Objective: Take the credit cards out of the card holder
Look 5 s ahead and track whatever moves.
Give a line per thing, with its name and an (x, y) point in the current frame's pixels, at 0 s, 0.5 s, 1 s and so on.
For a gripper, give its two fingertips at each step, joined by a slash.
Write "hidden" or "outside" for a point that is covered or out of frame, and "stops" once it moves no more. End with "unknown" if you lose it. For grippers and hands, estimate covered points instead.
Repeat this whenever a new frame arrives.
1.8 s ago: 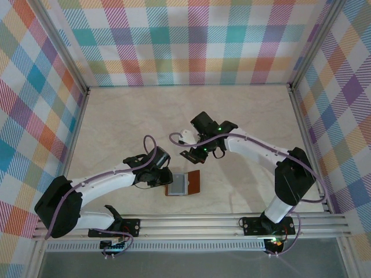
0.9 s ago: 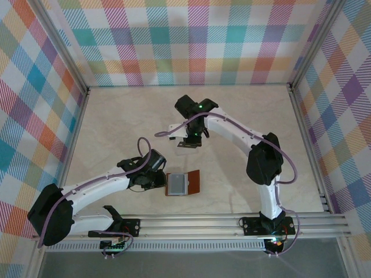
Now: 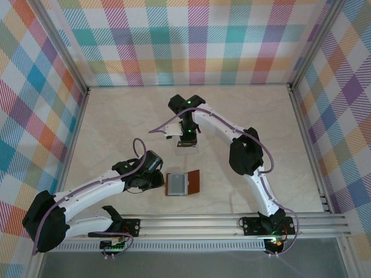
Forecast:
robot's left gripper: (156, 182)/(160, 181) (156, 181)/(160, 180) (156, 182)/(160, 181) (156, 182)/(160, 181) (156, 182)/(160, 181) (156, 183)/(160, 181) (156, 183)/(160, 182) (156, 183)/(160, 182) (156, 183)/(161, 182) (160, 180)/(164, 179) (163, 178)/(165, 177)
robot's right gripper: (187, 142)/(187, 141) (187, 145)/(187, 145) (187, 146)/(187, 144) (186, 142)/(186, 139) (186, 138)/(185, 135) (186, 138)/(186, 135) (185, 137)/(185, 132) (186, 141)/(186, 136) (179, 133)/(182, 127) (180, 143)/(184, 142) (183, 160)/(186, 161)

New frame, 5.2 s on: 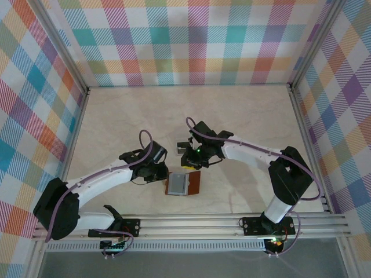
robot's left gripper: (162, 175)/(166, 175) (167, 174)/(169, 174) (164, 180)/(165, 180) (164, 182)/(165, 182) (164, 183)/(165, 182) (164, 183)/(165, 182) (164, 183)/(165, 182) (164, 183)/(165, 182) (164, 183)/(165, 182) (164, 183)/(165, 183) (165, 180)/(166, 180)
robot's right gripper: (182, 166)/(185, 167) (178, 171)/(181, 172) (177, 176)/(179, 177) (172, 180)/(173, 180) (171, 182)/(174, 183) (173, 183)/(178, 184) (176, 183)/(184, 183) (181, 182)/(191, 182) (188, 181)/(198, 180) (192, 180)/(202, 179) (191, 178)/(199, 178)

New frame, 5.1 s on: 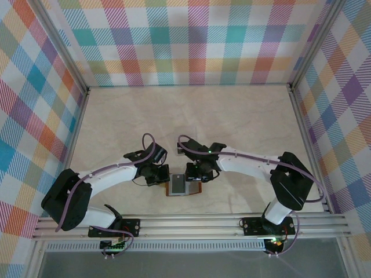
robot's left gripper: (167, 180)/(167, 180) (173, 180)/(173, 180) (173, 181)/(173, 181) (173, 181)/(173, 181) (173, 181)/(173, 181) (172, 181)/(173, 181) (174, 181)/(174, 180) stops
robot's right gripper: (190, 179)/(196, 179) (181, 178)/(186, 179) (179, 180)/(184, 182) (180, 181)/(185, 182) (182, 181)/(187, 183) (182, 180)/(187, 181) (185, 180)/(189, 182) stops

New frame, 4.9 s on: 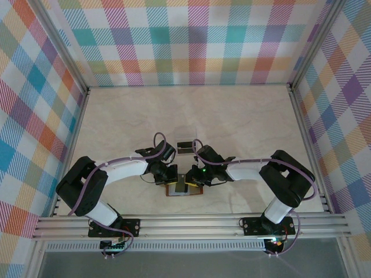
black credit card: (181, 184) (182, 183) (183, 183) (185, 182) (188, 182) (191, 182) (192, 180) (196, 174) (201, 167) (201, 159) (196, 147)
robot's left gripper: (176, 182)/(176, 181) (176, 182)/(176, 182) (175, 182)/(176, 182) (175, 182)/(176, 181) (175, 182)/(176, 181) (175, 182)/(176, 181) (174, 180)/(175, 180) (173, 177)/(174, 177) (169, 175)/(171, 175) (162, 177)/(165, 177) (159, 178)/(162, 178)
robot's right gripper: (185, 181)/(188, 182) (186, 182)/(187, 182) (188, 181)/(188, 181) (189, 180)/(190, 181) (191, 179)/(192, 180) (194, 180)/(194, 180) (196, 179)/(196, 179) (197, 169)/(198, 169) (203, 163)/(204, 163) (202, 157)/(202, 156) (196, 145)/(196, 145)

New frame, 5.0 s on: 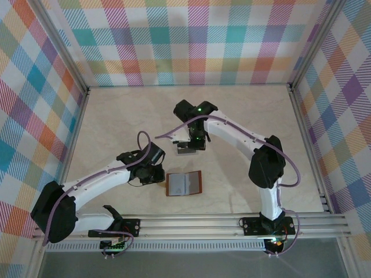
black credit card: (196, 147) (189, 136) (187, 136) stops
robot's right gripper: (196, 145)/(196, 145) (190, 134)/(190, 134) (188, 133)/(188, 133) (187, 136)/(187, 136) (186, 137)/(185, 136) (186, 134)/(186, 132) (186, 135)/(186, 134) (186, 136)/(186, 135) (186, 134)/(185, 131) (185, 137)/(185, 134) (184, 138)/(184, 137)

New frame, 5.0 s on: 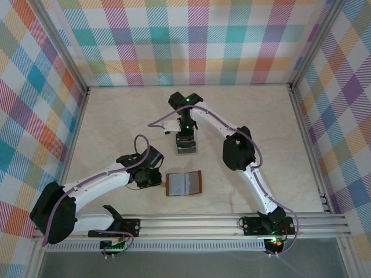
robot's right gripper: (184, 138)/(184, 137) (184, 138)/(184, 138) (186, 135)/(186, 129) (185, 138)/(185, 132) (185, 138)/(184, 134) (185, 140)/(185, 138) (184, 140)/(183, 135) (183, 139)/(182, 134) (183, 136)/(182, 130) (183, 138)/(182, 132) (183, 139)/(183, 135)

